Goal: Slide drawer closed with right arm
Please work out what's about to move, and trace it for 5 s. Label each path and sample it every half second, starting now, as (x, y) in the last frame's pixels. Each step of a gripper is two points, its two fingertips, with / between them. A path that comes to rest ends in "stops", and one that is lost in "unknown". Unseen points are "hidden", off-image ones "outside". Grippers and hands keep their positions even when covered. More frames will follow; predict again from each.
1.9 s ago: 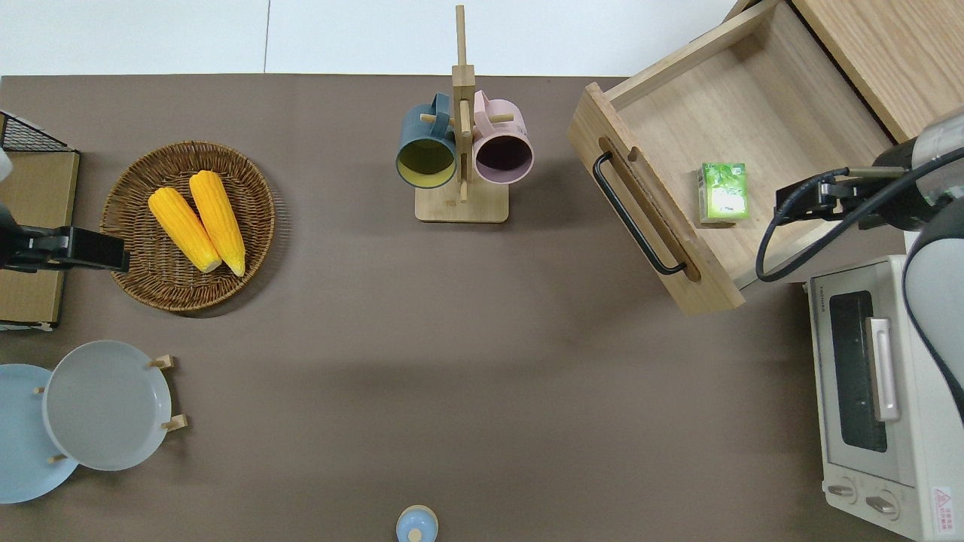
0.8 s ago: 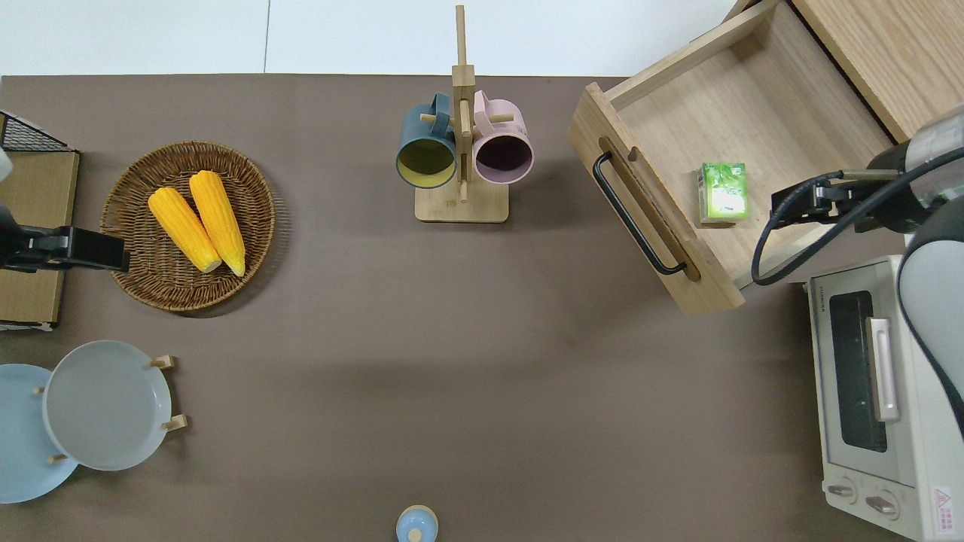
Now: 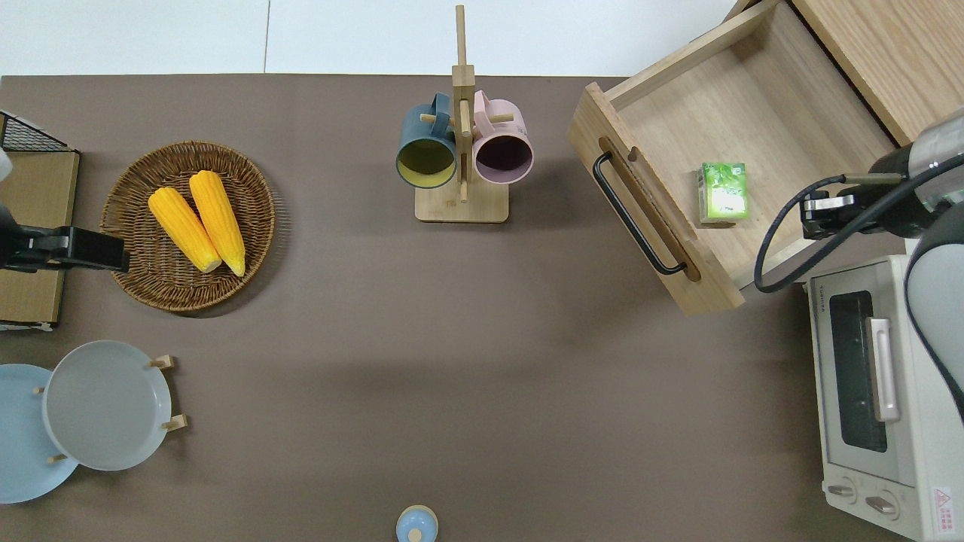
wooden drawer with black handle: (741, 155) (741, 155) (741, 155) (741, 155) (741, 155) (741, 155) (741, 155) (768, 139) (795, 122) (828, 102) (866, 79)
robot's right gripper: (812, 233)/(811, 233) (784, 242)/(783, 242) (691, 261)/(690, 261) (607, 263)/(606, 262) (575, 259)/(575, 258) (560, 250)/(559, 249) (569, 234)/(569, 233) (588, 218)/(588, 217) (629, 200)/(629, 199) (677, 178)/(677, 177) (714, 166)/(714, 165)

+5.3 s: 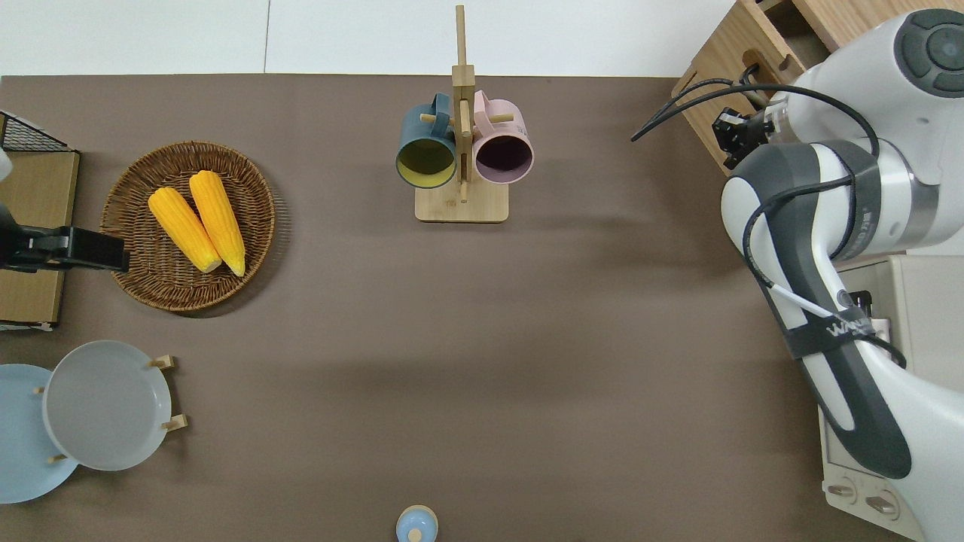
wooden drawer with black handle: (886, 66) (897, 59) (908, 53) stops
robot's right gripper: (729, 161)/(729, 161) (744, 156)/(744, 155) (762, 150)/(761, 150) (764, 148)/(764, 147) (765, 147)/(764, 147) (743, 156)/(742, 156) (703, 183)/(702, 182) (695, 216)/(694, 216) (759, 238)/(758, 238) (801, 240)/(801, 240) (821, 235)/(777, 245)

